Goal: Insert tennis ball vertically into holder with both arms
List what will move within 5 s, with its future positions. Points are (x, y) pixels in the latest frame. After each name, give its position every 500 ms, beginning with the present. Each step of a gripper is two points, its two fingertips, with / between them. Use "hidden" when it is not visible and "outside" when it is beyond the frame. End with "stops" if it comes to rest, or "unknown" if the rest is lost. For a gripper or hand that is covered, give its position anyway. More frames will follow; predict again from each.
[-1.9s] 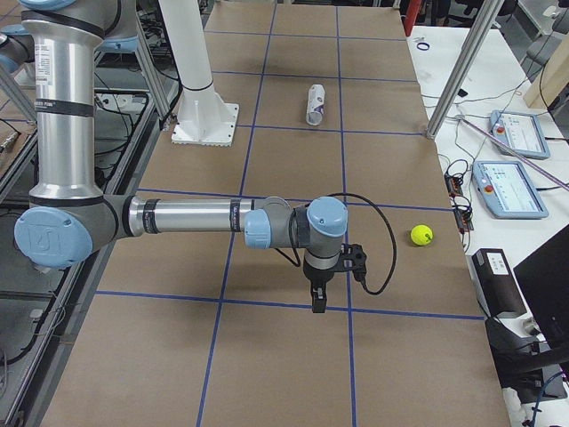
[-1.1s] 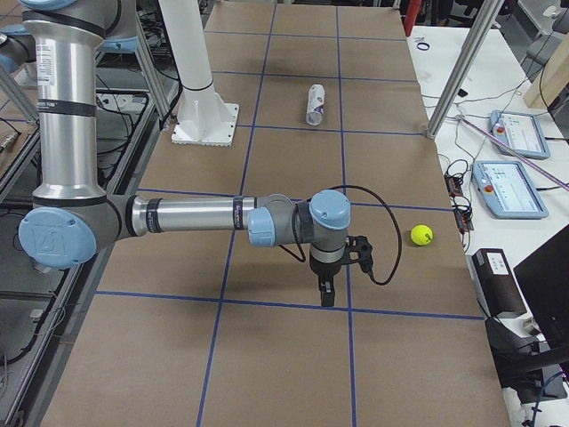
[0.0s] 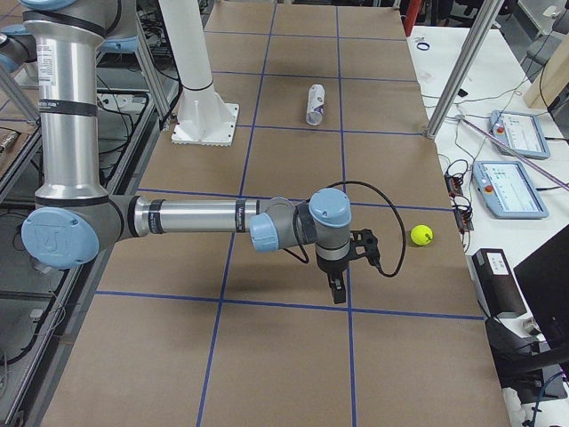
robot's left gripper: outside/(342, 3) (364, 17)/(351, 25) (359, 49)/(343, 55) (342, 77)/(323, 81) (335, 89)/(315, 92) (329, 100)/(309, 103) (330, 107)/(311, 110) stops

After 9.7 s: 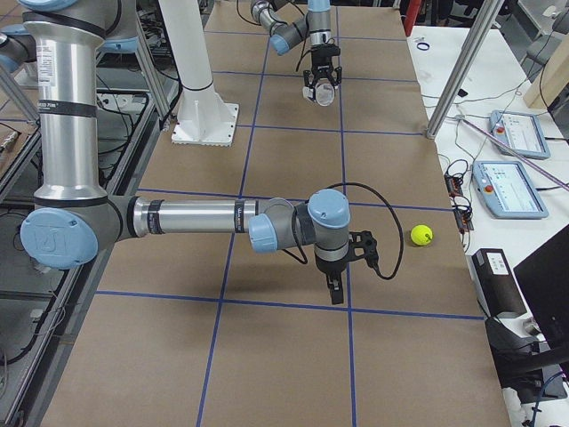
clear tennis ball can: (318, 93) (323, 93) (328, 94) (331, 101) (326, 110) stops
robot's left gripper: (332, 99)/(315, 101) (334, 88)/(315, 89) (342, 84)/(323, 88) (343, 87)/(326, 91) (336, 97)/(320, 101) stops
robot's right gripper: (330, 271)/(336, 300) (331, 270)/(337, 300) (331, 267)/(337, 297) (331, 265)/(337, 295) (333, 256)/(338, 286) (334, 233)/(335, 262) (315, 217)/(311, 243) (292, 215)/(288, 240) (283, 215)/(278, 237) (274, 222)/(270, 243) (270, 227)/(265, 247)

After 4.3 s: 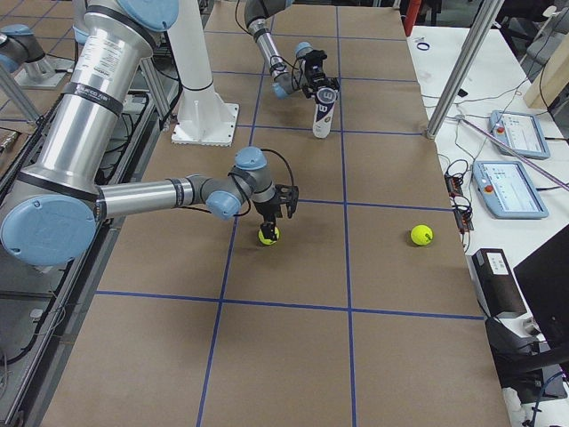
yellow tennis ball: (269, 234) (269, 235) (269, 236) (277, 226) (294, 195) (312, 153) (329, 111) (331, 91) (331, 78) (328, 84) (326, 90)
robot's right gripper: (278, 221)/(273, 241) (271, 224)/(267, 244) (269, 230)/(264, 249) (273, 225)/(270, 239) (294, 195)/(291, 210) (324, 146)/(320, 160) (328, 102)/(324, 115) (330, 83)/(326, 96) (330, 72)/(325, 84) (326, 77)/(322, 88) (325, 78)/(320, 92)

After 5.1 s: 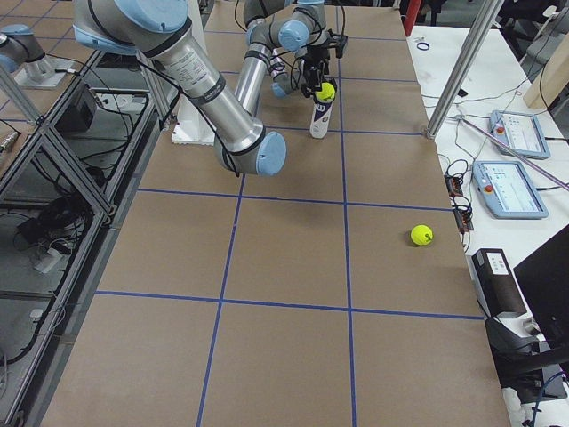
yellow tennis ball: (325, 92) (325, 91) (325, 91) (325, 91) (325, 91) (325, 91) (325, 91) (326, 91) (326, 95) (324, 108) (322, 120)
robot's right gripper: (325, 78)/(320, 92) (327, 75)/(320, 90) (331, 75)/(324, 91) (334, 75)/(327, 91) (334, 76)/(328, 91) (327, 81)/(323, 91) (319, 89)/(319, 90) (319, 92)/(319, 92) (320, 84)/(320, 84) (325, 84)/(325, 84) (327, 90)/(327, 90)

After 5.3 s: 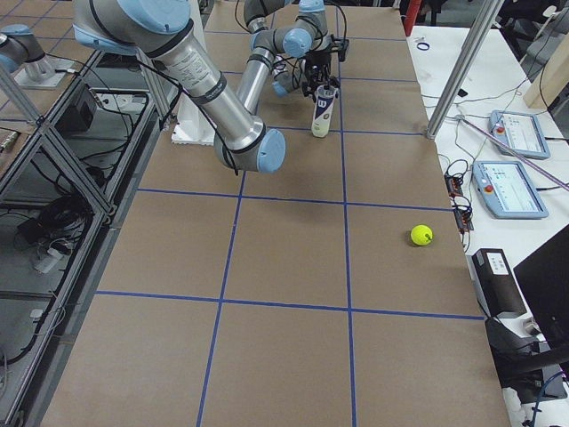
yellow tennis ball: (421, 235) (421, 235) (421, 235) (421, 235) (421, 235) (421, 235) (421, 235) (423, 235) (425, 234) (423, 220) (415, 189)
robot's right gripper: (327, 90)/(327, 90) (329, 78)/(329, 78) (356, 80)/(353, 93) (384, 126)/(388, 146) (413, 185)/(422, 208) (414, 214)/(423, 236) (416, 220)/(424, 239) (413, 226)/(421, 243) (414, 232)/(420, 245) (423, 225)/(429, 237) (420, 199)/(425, 212)

